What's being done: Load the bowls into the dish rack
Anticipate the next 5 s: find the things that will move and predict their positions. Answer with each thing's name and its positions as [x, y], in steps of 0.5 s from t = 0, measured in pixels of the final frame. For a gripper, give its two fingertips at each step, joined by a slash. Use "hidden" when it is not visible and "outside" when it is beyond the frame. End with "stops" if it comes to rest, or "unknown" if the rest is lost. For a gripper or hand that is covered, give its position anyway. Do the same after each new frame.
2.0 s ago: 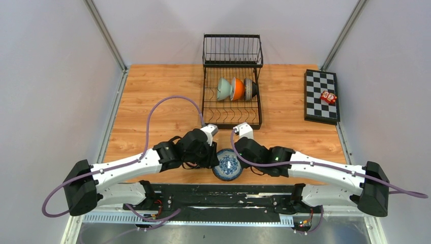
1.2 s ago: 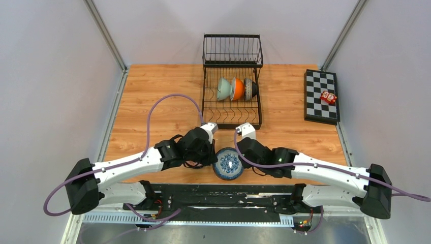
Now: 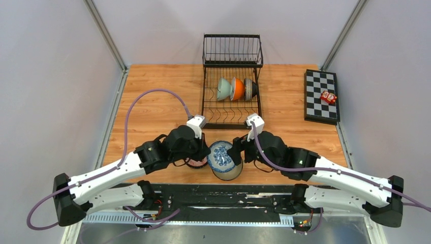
blue and white floral bowl: [222, 156] [219, 149] [216, 140] [213, 135] [211, 134] [208, 134] [206, 142] [211, 146] [218, 142] [218, 138] [214, 138]
robot's left gripper: [210, 150]/[210, 150] [206, 142]/[206, 143] [205, 134]/[205, 134] [201, 127]/[201, 127] [201, 126]/[201, 126] [198, 122]/[198, 122] [198, 122]/[198, 122] [202, 126]/[202, 126] [191, 125]/[200, 127] [194, 138]/[206, 141] [198, 138]/[209, 140]
robot's right gripper: [227, 151]/[242, 143] [229, 152]/[243, 141] [225, 149]/[238, 137] [219, 141]/[232, 130] [213, 137]/[225, 127] [210, 137]/[220, 129] [215, 137]/[215, 137] [218, 137]/[218, 137] [233, 133]/[234, 133] [231, 128]/[231, 128] [223, 128]/[224, 128]

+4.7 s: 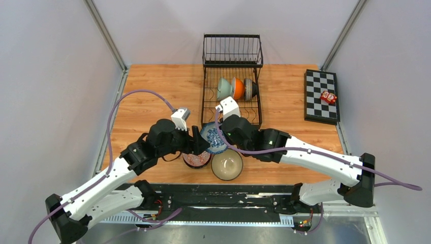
blue and white floral bowl: [216, 137] [213, 138] [211, 138] [210, 139] [209, 136] [207, 134] stops
robot's left gripper: [198, 141]/[210, 144] [201, 137]/[207, 137] [204, 136]/[204, 136] [203, 136]/[204, 136] [205, 132]/[205, 132] [205, 129]/[205, 129] [205, 127]/[205, 127] stops
robot's right gripper: [226, 128]/[226, 128] [223, 129]/[223, 129] [222, 128]/[222, 128] [220, 133]/[238, 123] [222, 141]/[240, 128] [214, 147]/[229, 131] [208, 149]/[220, 132] [204, 147]/[216, 129] [203, 146]/[215, 129] [202, 145]/[214, 129] [204, 142]/[214, 128]

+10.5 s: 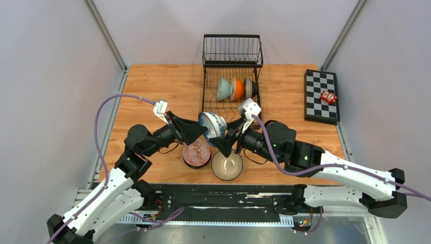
blue and white floral bowl: [213, 128] [220, 118] [237, 101] [248, 104] [250, 109] stops
robot's left gripper: [201, 123]/[207, 127] [181, 118]/[195, 121] [163, 125]/[182, 129] [161, 134]/[179, 139] stops
robot's right gripper: [210, 138]/[222, 126] [214, 128]/[228, 117] [231, 110]/[246, 103] [244, 105]/[259, 101] [246, 111]/[260, 108] [244, 113]/[257, 110] [243, 113]/[256, 110] [243, 113]/[256, 111] [244, 112]/[256, 112] [244, 114]/[259, 113] [249, 108]/[267, 108]

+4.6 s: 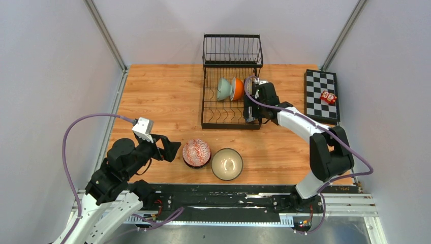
brown bowl with beige interior: [227, 164] [227, 164] [227, 164] [227, 164] [227, 164] [227, 164] [228, 164] [224, 158] [221, 155] [219, 154] [218, 153]
robot's left gripper: [162, 136]/[180, 142] [162, 136]/[181, 142] [162, 136]/[181, 142] [162, 136]/[181, 141] [165, 140]/[183, 143] [167, 141]/[185, 144] [170, 143]/[187, 146] [179, 143]/[195, 146] [193, 147]/[208, 153] [199, 145]/[210, 148] [205, 145]/[209, 146]
robot's right gripper: [244, 113]/[261, 113] [250, 108]/[267, 107] [241, 123]/[256, 119] [234, 147]/[247, 141] [234, 157]/[244, 151] [236, 157]/[241, 154] [239, 155]/[240, 155] [236, 147]/[237, 146] [231, 142]/[231, 141] stops

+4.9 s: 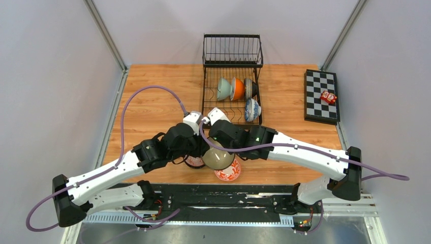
brown bowl with beige interior: [218, 153] [218, 152] [216, 152] [213, 151] [209, 144] [206, 138] [205, 134] [203, 133] stops
robot's left gripper: [205, 145]/[209, 146] [206, 146]/[209, 147] [206, 146]/[207, 146] [204, 148]/[205, 148] [203, 139]/[203, 139] [203, 133]/[204, 133] [203, 129]/[203, 130] stops
robot's right gripper: [229, 140]/[229, 140] [228, 138]/[229, 138] [226, 138]/[228, 136] [225, 140]/[240, 129] [223, 144]/[240, 132] [215, 146]/[228, 134] [208, 145]/[220, 133] [203, 144]/[214, 131] [200, 142]/[212, 128] stops

